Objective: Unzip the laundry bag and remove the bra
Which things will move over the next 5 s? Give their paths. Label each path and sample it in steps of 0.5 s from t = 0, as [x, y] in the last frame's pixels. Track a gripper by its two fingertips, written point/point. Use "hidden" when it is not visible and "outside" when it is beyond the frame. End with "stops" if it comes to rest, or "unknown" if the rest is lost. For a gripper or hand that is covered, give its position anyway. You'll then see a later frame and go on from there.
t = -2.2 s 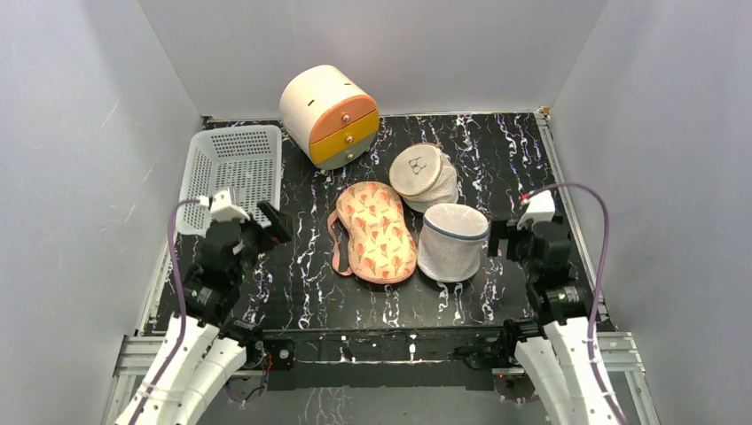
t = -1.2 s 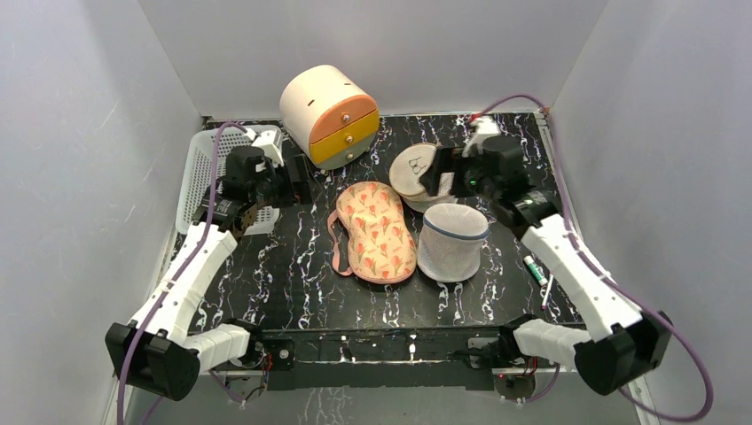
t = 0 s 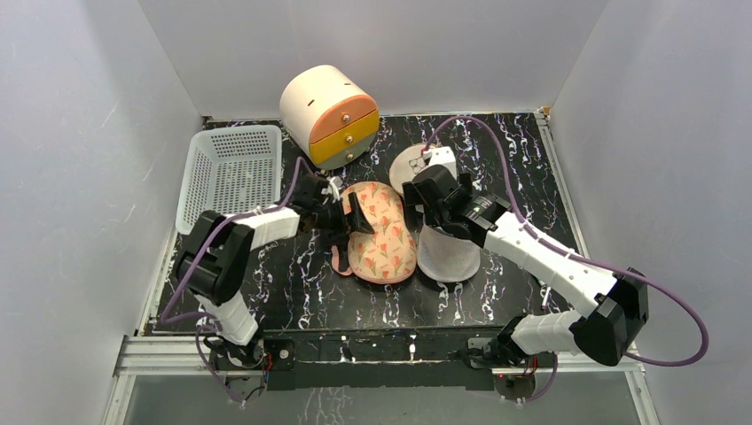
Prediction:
white mesh laundry bag with blue zipper: [452, 242] [454, 243] [454, 245] [453, 246] [454, 244] [454, 244] [430, 247] [389, 251] [387, 253] [373, 253] [371, 252]
orange patterned bra bag: [377, 232] [398, 221] [410, 215] [412, 215] [414, 214] [420, 202] [423, 192] stops
round cream bag with bra logo: [423, 177] [463, 174] [486, 173] [484, 173] [483, 173] [491, 169] [497, 166] stops
robot's left gripper: [353, 241]/[373, 232] [395, 202]/[412, 196] [388, 169]/[414, 168] [333, 195]/[364, 196] [350, 242]/[375, 237] [395, 246]/[416, 237] [360, 203]/[383, 195] [334, 200]/[361, 198] [351, 215]/[379, 215] [330, 213]/[361, 211] [350, 223]/[379, 225]
robot's right gripper: [415, 213]/[451, 207] [434, 217]/[468, 217] [416, 238]/[446, 239] [352, 265]/[377, 260] [448, 175]/[481, 183] [470, 211]/[494, 227] [398, 237]/[419, 243] [398, 231]/[421, 236] [407, 234]/[430, 240] [367, 247]/[387, 248] [415, 222]/[439, 225]

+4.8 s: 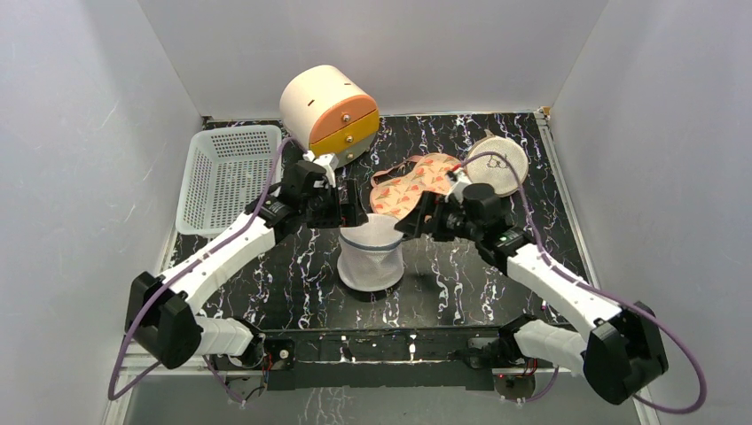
white mesh laundry bag with blue zipper: [371, 252] [371, 252] [371, 252] [375, 261] [381, 272] [380, 274] [381, 275] [381, 275] [382, 275] [382, 276] [380, 281]
robot's left gripper: [338, 221]/[367, 219] [365, 222]/[394, 228] [381, 233]/[403, 241] [380, 239]/[380, 239] [383, 243]/[383, 243] [382, 246]/[382, 246] [383, 247]/[383, 247] [384, 247]/[384, 247] [384, 246]/[384, 246] [378, 238]/[389, 255] [380, 240]/[392, 257]
robot's right gripper: [395, 226]/[418, 229] [416, 224]/[441, 228] [418, 226]/[443, 230] [402, 239]/[419, 237] [404, 230]/[413, 223] [405, 239]/[407, 235] [401, 241]/[401, 240] [402, 245]/[402, 244] [402, 243]/[402, 243] [396, 246]/[396, 246] [392, 244]/[392, 244]

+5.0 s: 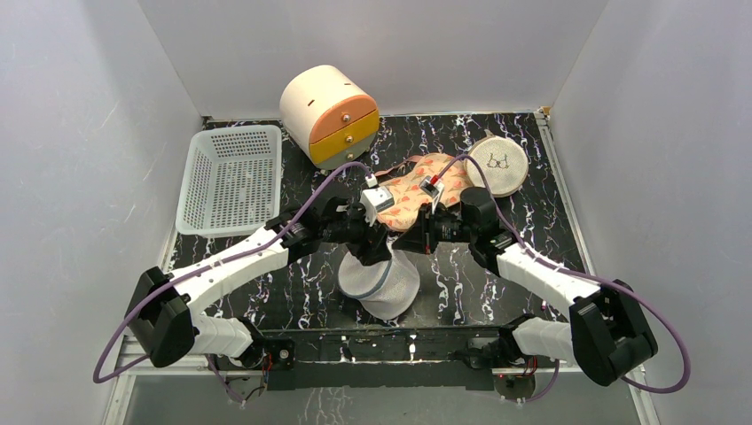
white mesh laundry bag with blue zipper: [380, 281] [380, 279] [378, 278] [377, 270] [374, 263] [371, 261] [369, 268] [369, 270] [368, 265] [366, 247] [368, 248]
robot's left gripper: [381, 241]/[391, 256] [370, 234]/[391, 250] [370, 247]/[394, 252] [384, 247]/[387, 247] [380, 239]/[380, 239] [373, 238]/[373, 238] [373, 245]/[381, 255] [380, 246]/[393, 251] [386, 249]/[388, 250] [380, 239]/[380, 239] [372, 243]/[372, 243]
robot's right gripper: [392, 244]/[392, 244] [392, 240]/[392, 240] [389, 241]/[389, 241] [390, 240]/[390, 240] [396, 228]/[396, 228] [398, 228]/[398, 228] [390, 239]/[390, 239] [389, 239]/[389, 239] [388, 239]/[388, 239] [392, 229]/[392, 229] [400, 224]/[400, 224]

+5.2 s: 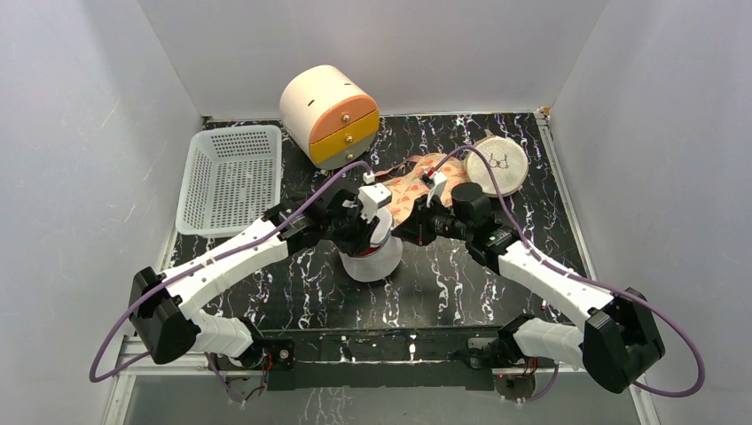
white mesh laundry bag with blue zipper: [369, 249] [365, 251] [369, 252] [374, 254] stops
robot's left gripper: [365, 243]/[369, 247] [368, 237]/[377, 245] [372, 240]/[372, 240] [365, 231]/[365, 231] [363, 232]/[372, 239] [371, 235]/[371, 235] [363, 230]/[363, 230] [356, 228]/[367, 239] [370, 230]/[370, 230] [363, 226]/[364, 226] [357, 224]/[369, 237]

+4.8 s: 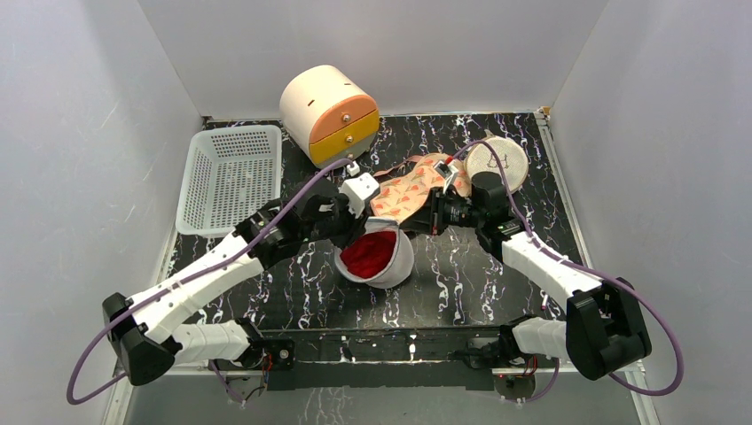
robot's left gripper: [359, 223]/[364, 229] [358, 219]/[375, 239] [371, 231]/[374, 234] [366, 230]/[366, 230] [371, 228]/[371, 228] [378, 229]/[378, 229] [376, 224]/[376, 224] [364, 217]/[364, 217] [366, 218]/[366, 218] [351, 209]/[351, 209] [328, 202]/[328, 202]
robot's right gripper: [400, 225]/[400, 225] [393, 234]/[393, 234] [394, 233]/[394, 233] [391, 229]/[391, 229] [386, 233]/[386, 233] [379, 225]/[379, 225] [374, 221]/[377, 215] [401, 228]/[423, 225] [394, 258]/[409, 257] [407, 254]/[407, 254] [410, 253]/[410, 253]

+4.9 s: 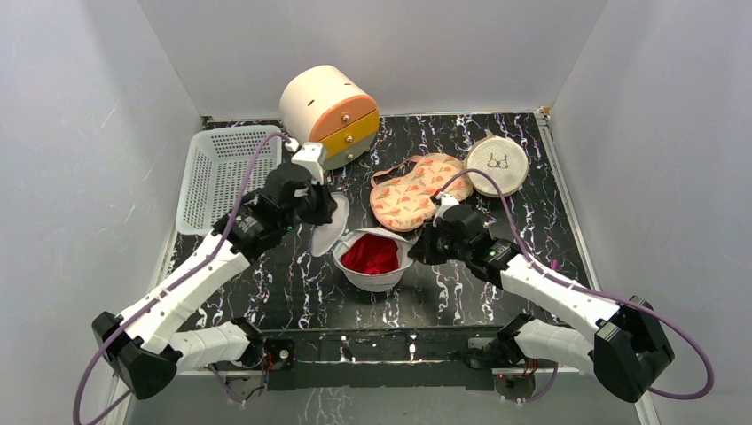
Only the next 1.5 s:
white mesh laundry bag with blue zipper: [364, 250] [356, 250] [349, 252] [345, 252]
robot's left gripper: [335, 204]/[335, 204] [314, 212]/[323, 212] [302, 210]/[324, 211] [281, 207]/[309, 204]
robot's right gripper: [409, 252]/[409, 252] [410, 252]/[410, 252] [400, 237]/[401, 237] [403, 236]/[403, 236]

